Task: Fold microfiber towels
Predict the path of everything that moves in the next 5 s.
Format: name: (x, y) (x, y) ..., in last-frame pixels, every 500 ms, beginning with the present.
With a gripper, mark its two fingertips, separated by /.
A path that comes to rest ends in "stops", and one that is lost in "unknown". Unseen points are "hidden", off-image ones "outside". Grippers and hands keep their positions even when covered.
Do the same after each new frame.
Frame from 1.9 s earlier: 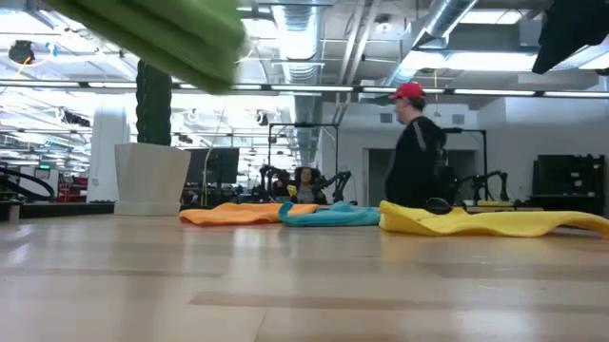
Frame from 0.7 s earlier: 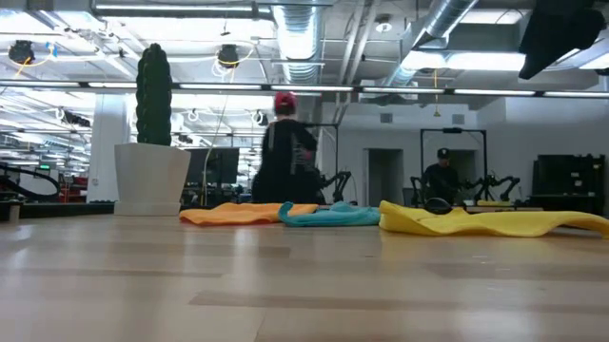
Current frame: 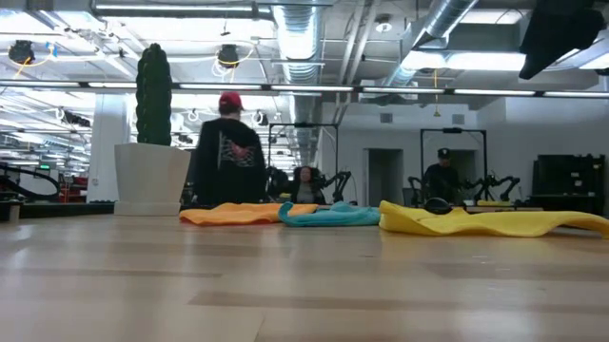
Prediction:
robot's left gripper: outside outside outside (159, 58)/(179, 25) (218, 143)/(234, 135) (216, 192)/(232, 195) (187, 221)/(197, 227) (195, 220)/(195, 220) (221, 132)/(221, 131) (211, 190)/(214, 187) (214, 215)/(215, 217)
robot's right gripper: (526, 54)/(523, 78) (526, 54)/(523, 78) (490, 51)/(492, 76) (421, 52)/(427, 73) (419, 60)/(421, 77) (430, 71)/(427, 83) (424, 76)/(426, 89) (410, 68)/(415, 83) (375, 61)/(381, 77) (380, 67)/(385, 83) (382, 76)/(389, 91)

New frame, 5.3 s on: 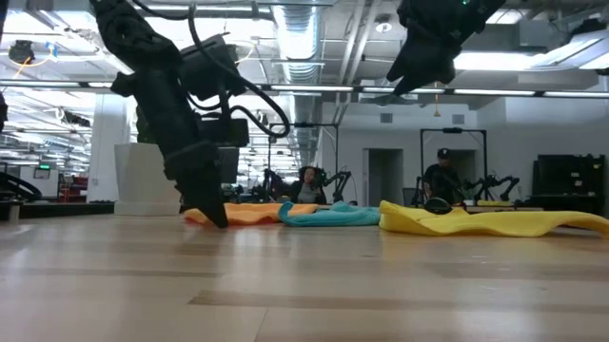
orange microfiber towel: (246, 214) (247, 215) (249, 183) (251, 151) (250, 133) (253, 127) (265, 119) (265, 111) (251, 110) (236, 112) (233, 112)
robot's left gripper: (210, 236)/(211, 241) (207, 228)/(207, 227) (235, 88)/(235, 88) (251, 28)/(251, 28) (258, 9)/(258, 9) outside outside outside outside stops
robot's right gripper: (388, 81)/(394, 95) (386, 79)/(393, 94) (348, 62)/(352, 79) (296, 65)/(306, 81) (293, 69)/(309, 80) (264, 111)/(285, 122) (248, 136)/(274, 139) (287, 163)/(313, 160) (280, 138)/(305, 137) (264, 136)/(282, 139) (267, 149)/(280, 152)

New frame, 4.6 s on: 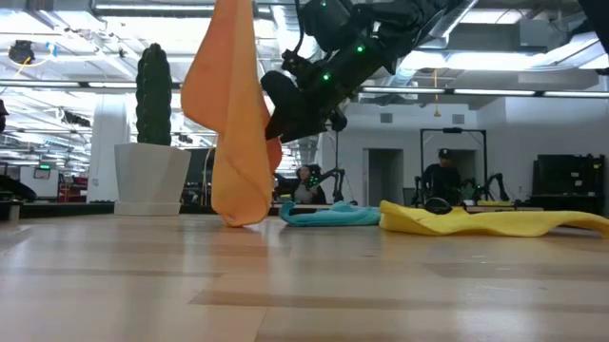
orange microfiber towel: (233, 112) (233, 112) (236, 103) (302, 84) (332, 91) (331, 107) (321, 109) (383, 103) (375, 107) (382, 107) (364, 98)
robot's left gripper: outside outside outside outside outside outside outside (248, 3)/(248, 3) outside outside outside
robot's right gripper: (264, 138)/(281, 141) (270, 151)/(279, 153) (295, 116)/(295, 116) outside outside (499, 8)/(499, 9) outside (530, 24)/(530, 24) outside outside outside

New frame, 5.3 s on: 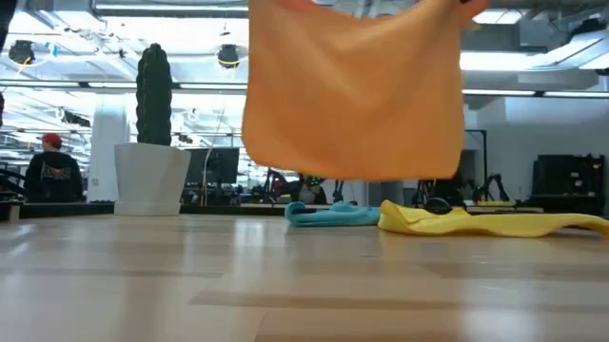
orange microfiber towel: (354, 93) (369, 106) (362, 118) (354, 131) (358, 171) (362, 211) (362, 219) (362, 220) (362, 232) stops
robot's left gripper: outside (251, 27)/(251, 27) (130, 30)/(130, 30) (74, 54)/(74, 54) (148, 149)/(148, 149) (175, 162)/(175, 162) (184, 180)/(184, 180) (190, 180)/(190, 180) (189, 181)/(188, 185) (256, 92)/(266, 82) (245, 153)/(245, 152)
robot's right gripper: (462, 2)/(462, 2) (507, 43)/(507, 43) outside outside outside (585, 186)/(584, 186) (579, 208)/(578, 207) (557, 210)/(554, 208) (548, 213)/(534, 205) (495, 116)/(493, 124) (595, 151)/(593, 152)

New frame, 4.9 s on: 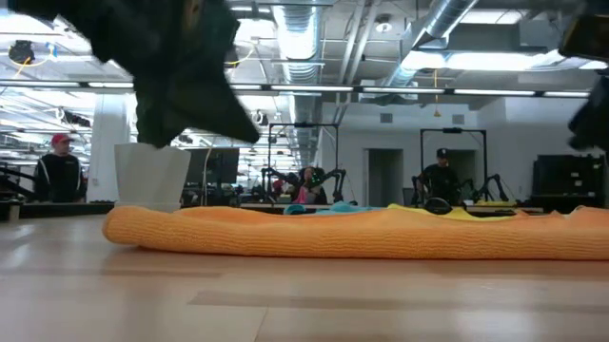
orange microfiber towel: (362, 234) (362, 234) (362, 234) (360, 234) (365, 234) (374, 232) (383, 230) (383, 230) (383, 231) (385, 232) (389, 233)
robot's left gripper: (256, 139)/(257, 138) (202, 177)/(202, 177) (189, 192)/(189, 192) (148, 250)/(148, 250) (158, 252)/(158, 252) (186, 249)/(186, 249) (211, 175)/(211, 175) (248, 198)/(248, 198) (230, 224)/(230, 224) stops
robot's right gripper: (579, 141)/(577, 143) (606, 183)/(603, 185) outside (598, 213)/(596, 215) (571, 207)/(571, 207) (536, 238)/(536, 239) (512, 149)/(511, 150) (468, 179)/(467, 181) (485, 194)/(484, 196) (396, 211)/(395, 212) (421, 174)/(420, 175)

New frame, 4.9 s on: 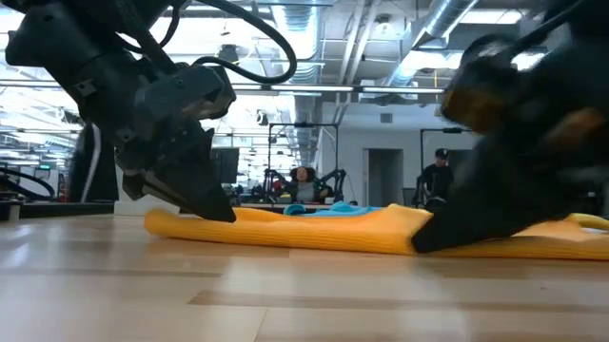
robot's left gripper: (233, 220)/(233, 220) (230, 223)/(230, 223) (271, 119)/(271, 119) (205, 230)/(205, 230) (203, 255)/(203, 255) (212, 219)/(212, 219) (197, 194)/(197, 194) (175, 236)/(175, 236) (182, 234)/(182, 234) (189, 201)/(189, 201) (286, 151)/(286, 151)
robot's right gripper: (416, 242)/(416, 243) (547, 202)/(546, 203) (592, 250)/(590, 250) (581, 229)/(579, 230) (421, 181)/(421, 182) (398, 253)/(398, 253) (386, 238)/(386, 238) (382, 146)/(382, 147) (340, 246)/(341, 246) (412, 106)/(412, 107) (593, 222)/(592, 223)

